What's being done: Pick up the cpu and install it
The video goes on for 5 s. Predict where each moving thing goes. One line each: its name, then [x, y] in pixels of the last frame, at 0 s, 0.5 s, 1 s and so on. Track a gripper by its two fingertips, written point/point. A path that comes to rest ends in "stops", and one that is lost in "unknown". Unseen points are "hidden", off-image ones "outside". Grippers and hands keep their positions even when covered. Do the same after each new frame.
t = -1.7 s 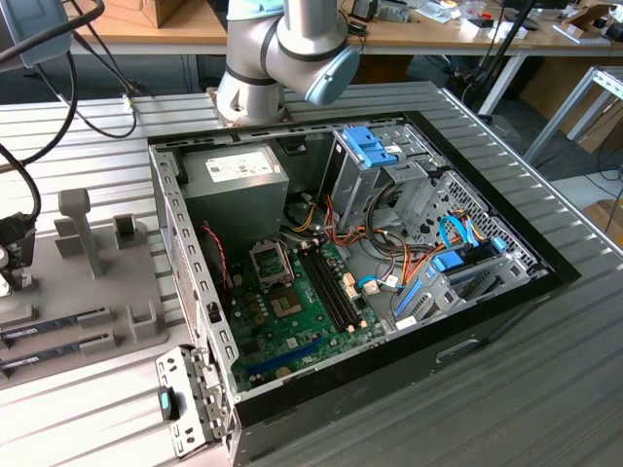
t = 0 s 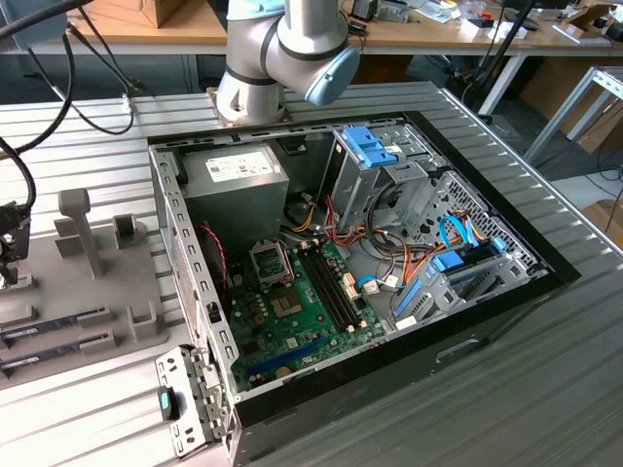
gripper: [10, 278]/outside [9, 276]/outside [6, 272]/outside outside outside outside outside outside outside outside outside

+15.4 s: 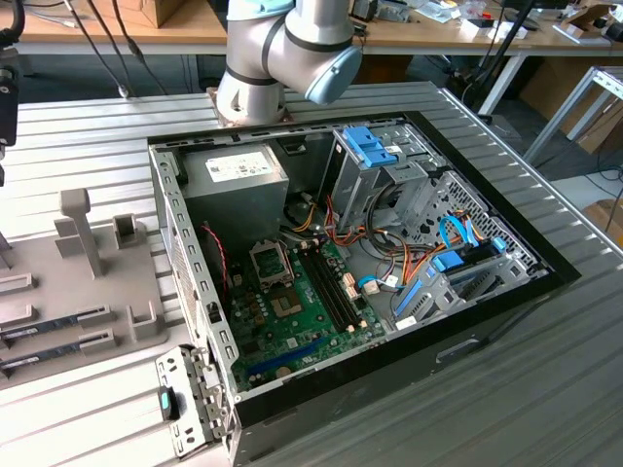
square silver CPU chip: hidden hidden [3, 178] [12, 177] [20, 175] [32, 174] [44, 173] [54, 172] [63, 170] [73, 169] [85, 168]
gripper: outside [6, 179]/outside [18, 178]/outside [31, 176]/outside [45, 175]/outside [54, 174]/[7, 180] [65, 173]/[19, 178] [76, 171]/[31, 177] [86, 170]/[41, 176] [96, 169]/[52, 174] [107, 168]/[63, 173]

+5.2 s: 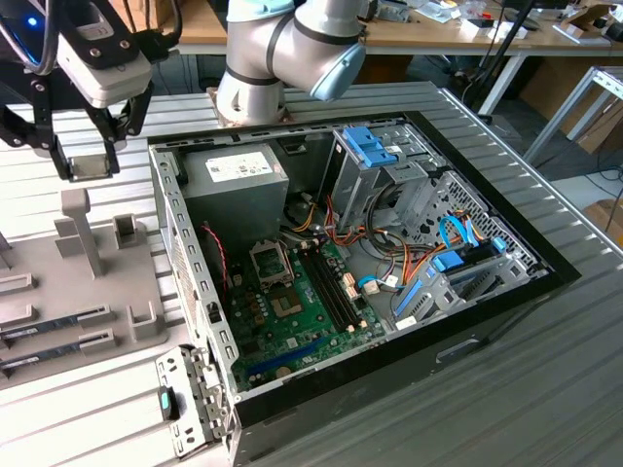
square silver CPU chip: [90, 167] [99, 166] [109, 165] [119, 164] [128, 162] [138, 161] [148, 160] [158, 159] [167, 158] [176, 156] [185, 155]
gripper: [110, 167]/[67, 173] [118, 166]/[76, 171] [127, 165]/[85, 170] [136, 164]/[94, 169] [145, 163]/[104, 168] [155, 162]/[115, 167] [167, 161]/[127, 165] [176, 160]/[137, 164] [186, 159]/[148, 163] [194, 158]/[157, 162] [204, 157]/[167, 161]

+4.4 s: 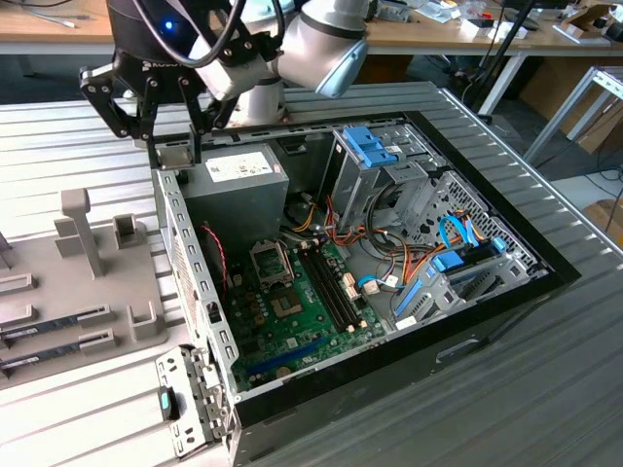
square silver CPU chip: [174, 157] [184, 156] [193, 155] [202, 154] [211, 153] [223, 151] [233, 151] [243, 150] [251, 150] [258, 151] [265, 152]
gripper: [192, 158]/[155, 162] [201, 157]/[165, 161] [211, 156]/[176, 160] [221, 155]/[185, 159] [229, 154]/[194, 158] [238, 153]/[204, 156] [248, 152]/[215, 155] [256, 151]/[224, 154] [266, 150]/[234, 153] [274, 149]/[243, 152] [281, 149]/[250, 152]

